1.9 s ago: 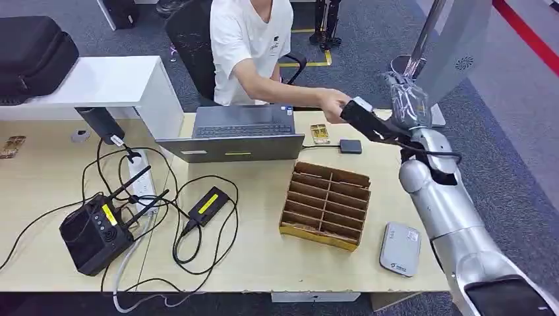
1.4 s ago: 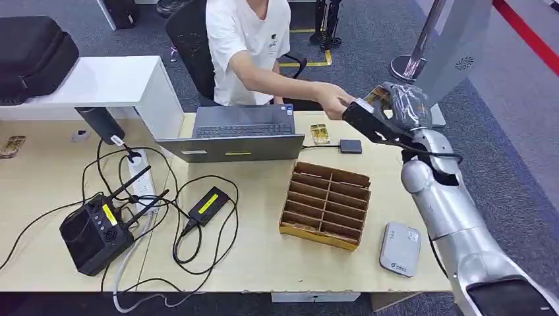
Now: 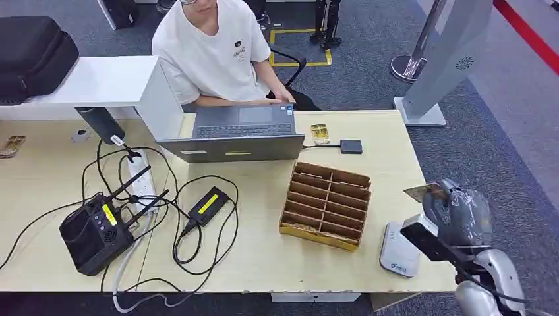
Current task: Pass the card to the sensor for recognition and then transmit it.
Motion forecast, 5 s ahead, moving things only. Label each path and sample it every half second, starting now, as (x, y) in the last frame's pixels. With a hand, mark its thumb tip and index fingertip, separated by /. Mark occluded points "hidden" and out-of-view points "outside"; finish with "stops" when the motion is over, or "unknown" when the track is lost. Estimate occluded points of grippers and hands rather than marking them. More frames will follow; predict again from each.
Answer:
gold patterned card: (424, 193) (419, 212) (415, 223) (418, 200) (420, 177) (409, 147) (379, 105) (351, 80) (328, 117) (319, 133) (319, 134)
robot hand: (429, 196)/(435, 187) (423, 214)/(428, 206) (419, 225)/(422, 216) (421, 203)/(423, 193) (423, 180)/(425, 170) (413, 151)/(414, 139) (384, 112)/(385, 97) (360, 87)/(363, 65) (354, 118)/(365, 72) (357, 167)/(381, 110) (368, 227)/(405, 170)
human hand on the left: (278, 100)/(281, 106) (272, 102)/(276, 107) (267, 103)/(272, 108) (264, 103)/(270, 109) (262, 104)/(268, 109) (259, 104)/(265, 109) (255, 104)/(262, 110) (252, 105)/(259, 110) outside outside outside
human hand on the right: (279, 100)/(286, 105) (255, 47)/(260, 47) (236, 4)/(238, 0) outside outside outside outside (342, 76)/(348, 83) (318, 113)/(331, 112) (309, 130)/(322, 129) (310, 134)/(319, 139)

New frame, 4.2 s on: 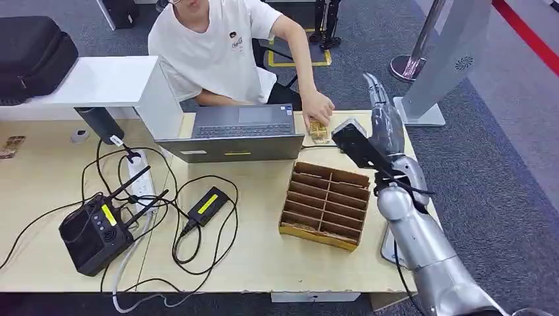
robot hand: (351, 131)/(366, 74) (362, 191)/(390, 134) (372, 251)/(415, 194) (362, 256)/(397, 201) (352, 262)/(380, 209) (341, 267)/(362, 216) (330, 263)/(345, 215) (326, 246)/(343, 198) (326, 250)/(343, 202) (326, 254)/(343, 206) (328, 256)/(344, 211)
human hand on the right: (308, 128)/(324, 124) (309, 132)/(321, 133) (310, 135)/(318, 142) stops

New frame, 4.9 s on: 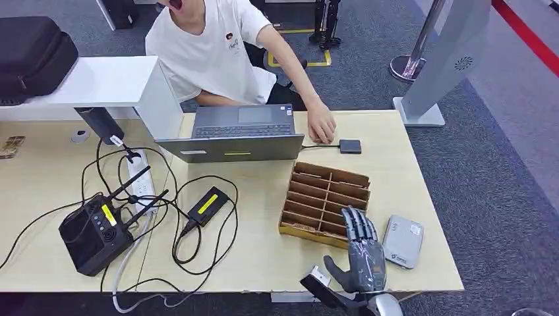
gold patterned card: (337, 237) (340, 237) (343, 237) (346, 228) (350, 203) (352, 169) (345, 97) (337, 46) (329, 82) (321, 118) hidden
robot hand: (327, 258)/(343, 210) (334, 251)/(346, 218) (342, 245)/(348, 227) (349, 232)/(352, 222) (356, 207)/(359, 197) (360, 172)/(363, 162) (351, 99)/(355, 88) (348, 45)/(352, 30) (368, 68)/(372, 39) (388, 90)/(391, 48) (422, 103)/(426, 53)
human hand on the right: (310, 135)/(317, 142) (310, 135)/(316, 142) (309, 135)/(316, 142) (309, 135)/(315, 142) (309, 136)/(315, 142) (308, 130)/(315, 137) (306, 98)/(320, 111) (306, 76)/(324, 93) (313, 97)/(325, 109) (320, 117)/(326, 125) (317, 130)/(322, 137)

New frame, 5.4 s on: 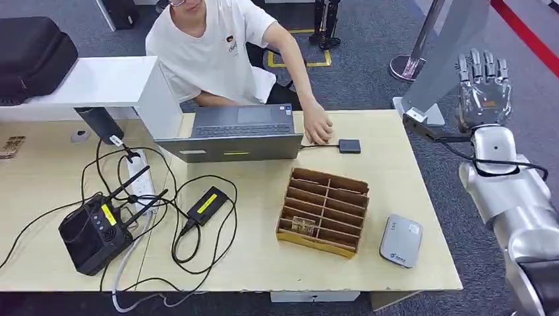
human hand on the right: (308, 137)/(317, 143) (307, 136)/(314, 142) (305, 135)/(312, 141) (306, 134)/(314, 141) (307, 134)/(314, 141) (307, 134)/(314, 141) (307, 135)/(321, 140) (307, 134)/(321, 139) (307, 135)/(320, 139) (307, 135)/(320, 139) (280, 112)/(288, 121)

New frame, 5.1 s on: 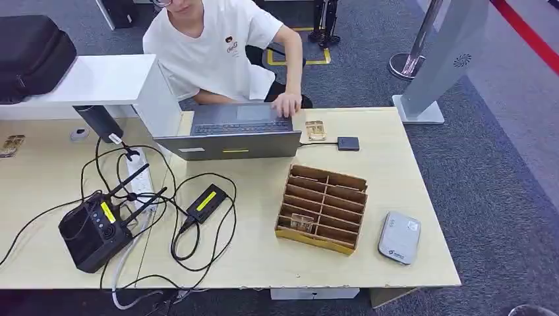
human hand on the right: (273, 106)/(279, 116) (258, 103)/(258, 111) (256, 103)/(255, 111) (255, 103)/(254, 110) (255, 101)/(255, 109) (256, 100)/(256, 108) (255, 101)/(256, 108) (254, 102)/(255, 109) stops

